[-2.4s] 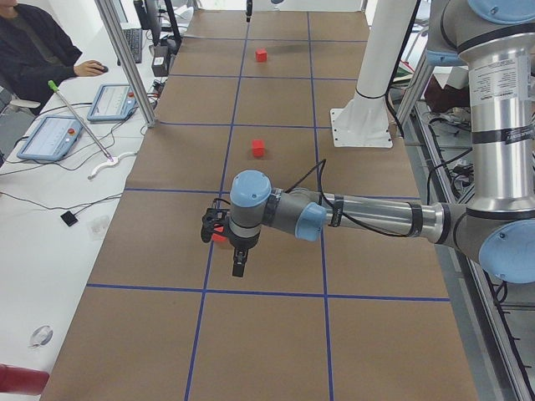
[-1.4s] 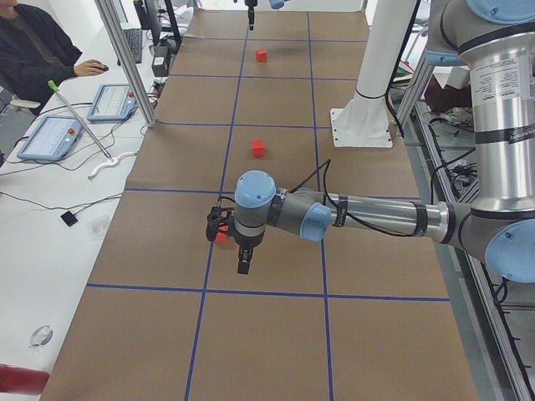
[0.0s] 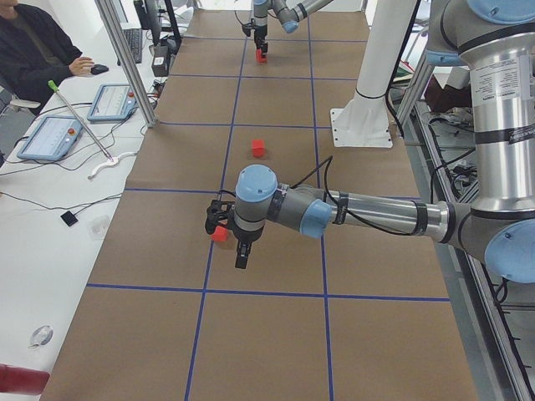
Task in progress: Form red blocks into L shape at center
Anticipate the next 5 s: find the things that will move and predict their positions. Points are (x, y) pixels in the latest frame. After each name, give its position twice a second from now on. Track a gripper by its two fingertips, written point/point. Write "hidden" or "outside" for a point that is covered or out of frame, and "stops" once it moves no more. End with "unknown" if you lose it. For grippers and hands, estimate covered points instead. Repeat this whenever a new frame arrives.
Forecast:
red cube: (261, 56) (258, 68) (255, 80) (264, 99) (274, 119) (279, 121) stops
robot's left gripper: (240, 264)/(246, 237) (240, 264)/(246, 236) (240, 264)/(246, 237) (241, 265)/(246, 238) (240, 265)/(246, 237) (240, 264)/(246, 237) (240, 264)/(246, 237) (240, 265)/(246, 238) (236, 248)/(241, 222) (230, 218)/(234, 195) (245, 174)/(247, 155)
robot's right gripper: (262, 59)/(258, 53) (259, 60)/(257, 56) (254, 80)/(254, 77) (264, 110)/(265, 106) (274, 123)/(275, 118) (279, 126)/(280, 119) (280, 128)/(281, 121) (279, 127)/(280, 119) (271, 106)/(273, 97) (257, 83)/(259, 75) (252, 70)/(252, 61)

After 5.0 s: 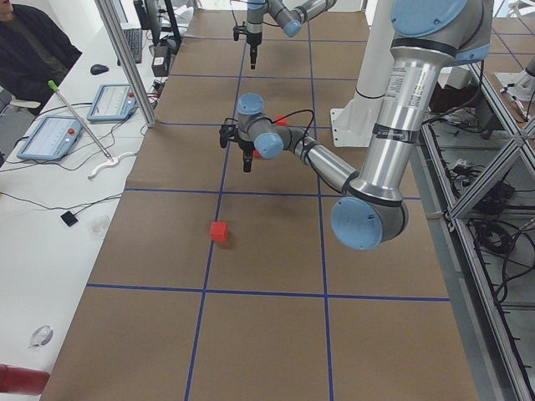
red cube: (257, 148) (257, 148) (257, 148) (257, 148) (255, 146) (254, 132) (258, 127) (263, 121) stops
robot's left gripper: (246, 173)/(247, 154) (264, 150)/(265, 135) (263, 150)/(264, 136) (262, 154)/(262, 140) (258, 151)/(258, 143) (253, 134)/(253, 125) (257, 124)/(258, 116) (265, 123)/(265, 116) (267, 124)/(267, 117) stops

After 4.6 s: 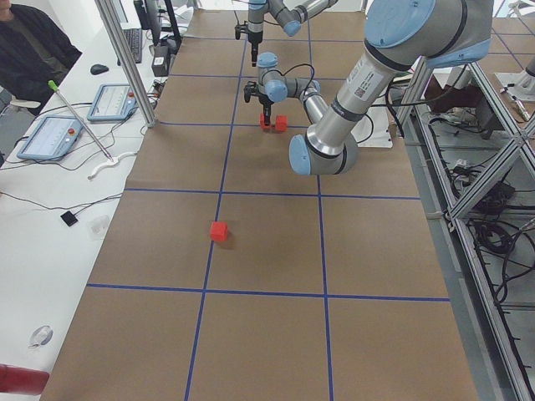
robot's left gripper: (267, 125)/(267, 118) (269, 126)/(270, 118) (270, 126)/(270, 118) (270, 125)/(271, 118) (271, 126)/(271, 119) (271, 127)/(272, 119) (272, 121)/(271, 107) (270, 129)/(272, 114) (238, 172)/(245, 157) (219, 208)/(228, 191) (211, 230)/(221, 213)

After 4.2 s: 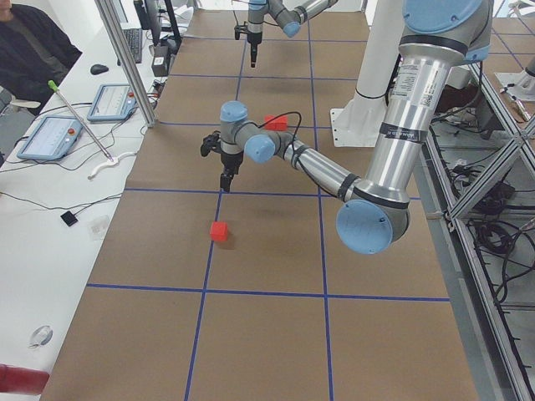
red cube: (219, 231) (219, 231) (219, 231) (219, 231) (221, 228) (228, 198) (235, 166) (244, 145) (255, 137) (265, 129) (267, 129)
robot's left gripper: (227, 191)/(235, 175) (214, 217)/(224, 200) (212, 235)/(221, 217) (214, 239)/(221, 223) (217, 233)/(222, 222) (217, 196)/(219, 185) (232, 164)/(227, 155) (256, 142)/(247, 136) (268, 133)/(256, 130) (271, 130)/(260, 129) (274, 129)/(262, 129)

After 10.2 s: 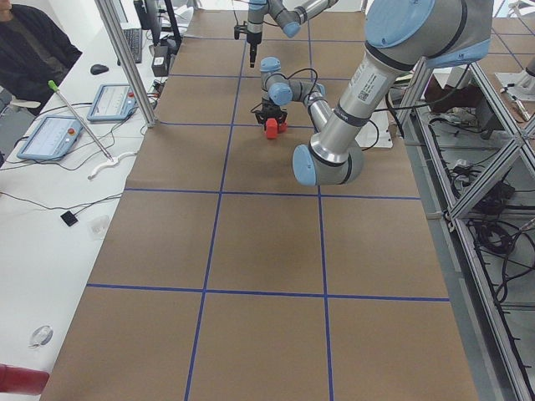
robot's left gripper: (277, 130)/(266, 130) (279, 128)/(263, 128) (283, 125)/(264, 125) (292, 133)/(273, 128) (283, 154)/(269, 141) (265, 182)/(257, 164) (250, 226)/(251, 201) (242, 262)/(248, 234) (240, 263)/(248, 235) (240, 260)/(248, 232) (237, 256)/(246, 228)
robot's right gripper: (251, 68)/(252, 59) (251, 68)/(252, 59) (251, 68)/(252, 59) (246, 59)/(247, 50) (244, 38)/(245, 30) (251, 16)/(252, 9) (254, 8)/(254, 2) (255, 3)/outside stops

